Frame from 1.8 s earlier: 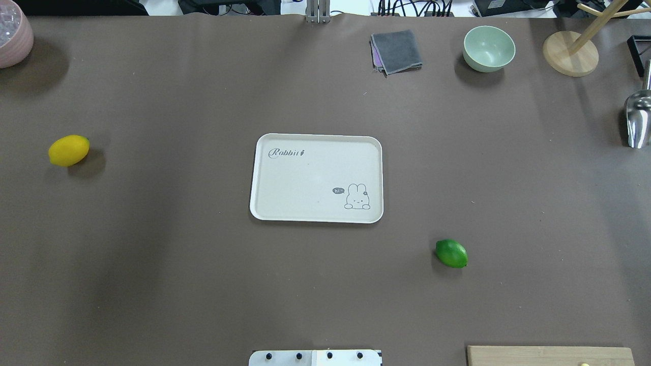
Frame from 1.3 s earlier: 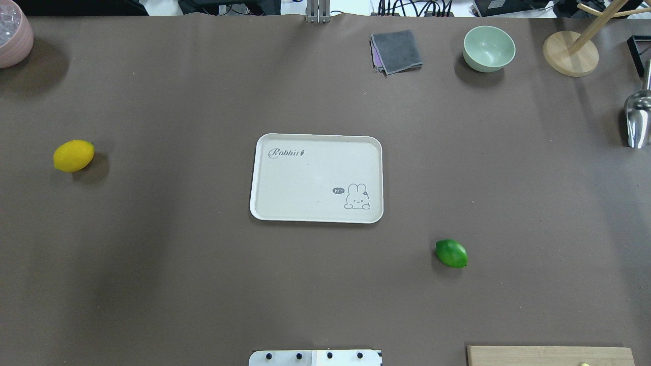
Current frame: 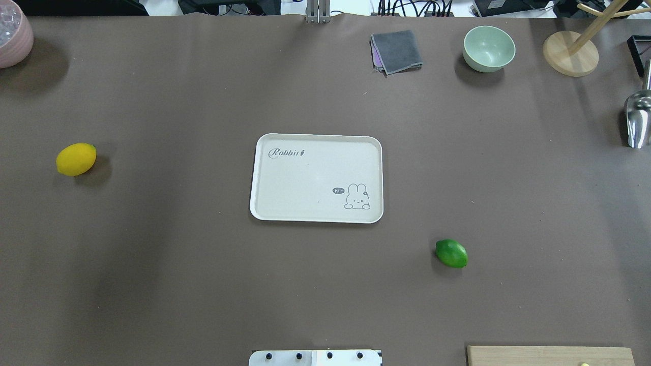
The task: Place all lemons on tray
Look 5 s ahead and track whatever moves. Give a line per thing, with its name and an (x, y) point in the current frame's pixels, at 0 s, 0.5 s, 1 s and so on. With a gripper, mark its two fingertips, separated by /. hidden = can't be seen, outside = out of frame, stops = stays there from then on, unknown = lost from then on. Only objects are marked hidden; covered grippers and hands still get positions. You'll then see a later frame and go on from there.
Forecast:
robot's left gripper: outside outside outside outside outside outside outside/(21, 115) (2, 99)/(30, 115) stops
robot's right gripper: outside outside outside outside outside outside (595, 156)/(621, 138) (511, 172)/(535, 152) (457, 214)/(480, 190) (435, 243)/(459, 218) (433, 258)/(457, 232)

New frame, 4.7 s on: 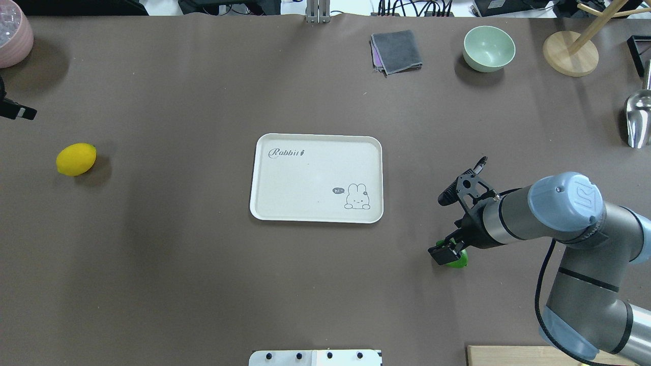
yellow lemon: (76, 160) (76, 160) (76, 160) (76, 160) (76, 160) (76, 160) (76, 160) (78, 160) (93, 156) (143, 134) (196, 131)
green lime: (452, 253) (452, 253) (451, 247) (450, 239) (450, 232) (438, 224) (423, 206) (411, 195) (402, 188) (393, 182) (386, 173)
robot's left gripper: (6, 99)/(33, 115) (16, 106)/(43, 123) (45, 115)/(68, 131) (66, 123)/(88, 140) (60, 120)/(82, 139) (64, 127)/(86, 146) (71, 141)/(92, 160) (70, 147)/(90, 166) (86, 154)/(103, 162) (144, 130)/(164, 125) (232, 141)/(253, 131)
robot's right gripper: (432, 252)/(456, 227) (434, 260)/(458, 235) (438, 254)/(454, 238) (441, 240)/(456, 227) (438, 233)/(453, 220) (423, 224)/(439, 212) (408, 205)/(426, 195) (393, 190)/(413, 184) (387, 180)/(409, 179) (379, 171)/(400, 174) (367, 155)/(388, 159)

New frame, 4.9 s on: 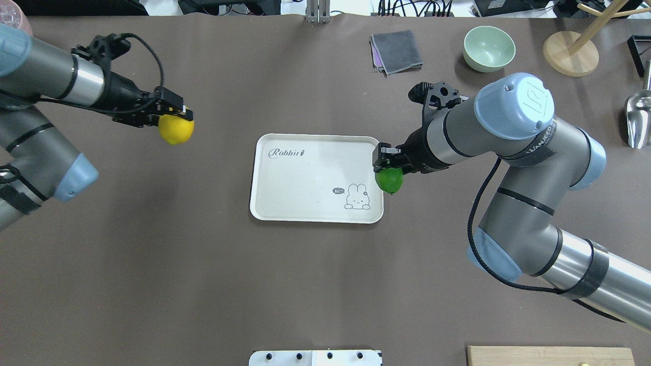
yellow lemon: (176, 126) (253, 148) (284, 167) stops
green lime: (389, 177) (376, 164) (359, 163) (355, 172) (353, 177) stops
robot's left gripper: (214, 134)/(235, 124) (261, 157)/(283, 147) (271, 164)/(294, 155) (271, 170)/(294, 161) (265, 169)/(296, 158) (237, 139)/(271, 134) (191, 108)/(226, 107) (136, 108)/(170, 109) (39, 103)/(76, 109) outside outside
robot's right gripper: (371, 160)/(392, 163) (353, 145)/(374, 149) (349, 154)/(369, 158) (344, 168)/(364, 171) (337, 161)/(370, 166) (370, 117)/(405, 122) (483, 101)/(515, 98) (524, 114)/(556, 112) (573, 134)/(606, 129) outside outside

